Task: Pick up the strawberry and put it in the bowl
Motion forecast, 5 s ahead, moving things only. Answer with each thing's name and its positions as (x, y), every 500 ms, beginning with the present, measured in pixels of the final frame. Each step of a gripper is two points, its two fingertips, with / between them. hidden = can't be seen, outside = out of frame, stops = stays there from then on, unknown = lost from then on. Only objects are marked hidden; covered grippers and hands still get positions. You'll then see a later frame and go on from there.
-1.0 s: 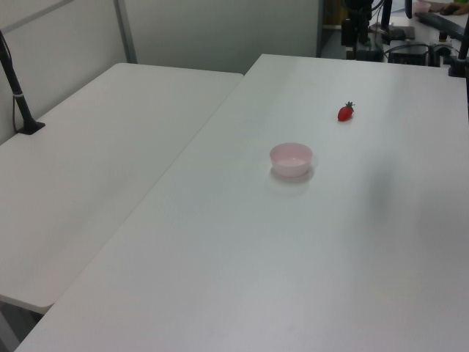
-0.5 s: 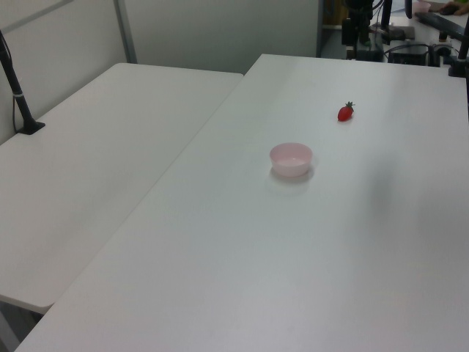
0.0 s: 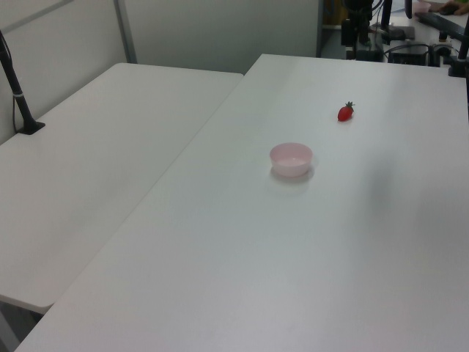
gripper: (363, 43)/(352, 59) (363, 46)/(349, 61) (363, 66)/(353, 80) (351, 91)/(354, 104) (342, 107)/(354, 118) (342, 112)/(349, 119) (340, 114)/(345, 121) (350, 107)/(358, 119) (352, 111)/(353, 122) (349, 112)/(348, 123) (350, 116)/(349, 122)

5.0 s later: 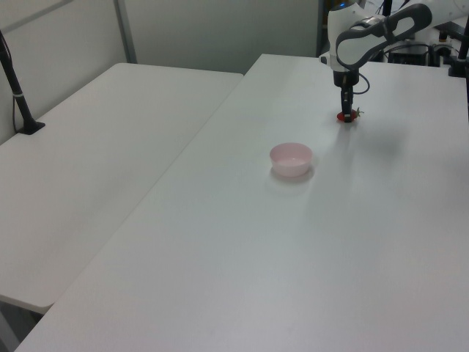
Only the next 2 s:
red strawberry: (348, 115) (341, 112) (306, 127) (287, 164) (287, 164)
gripper: (350, 116)/(349, 122) (343, 111)/(342, 117) (308, 125)/(307, 134) (298, 134)/(291, 151) (337, 71)/(328, 89)

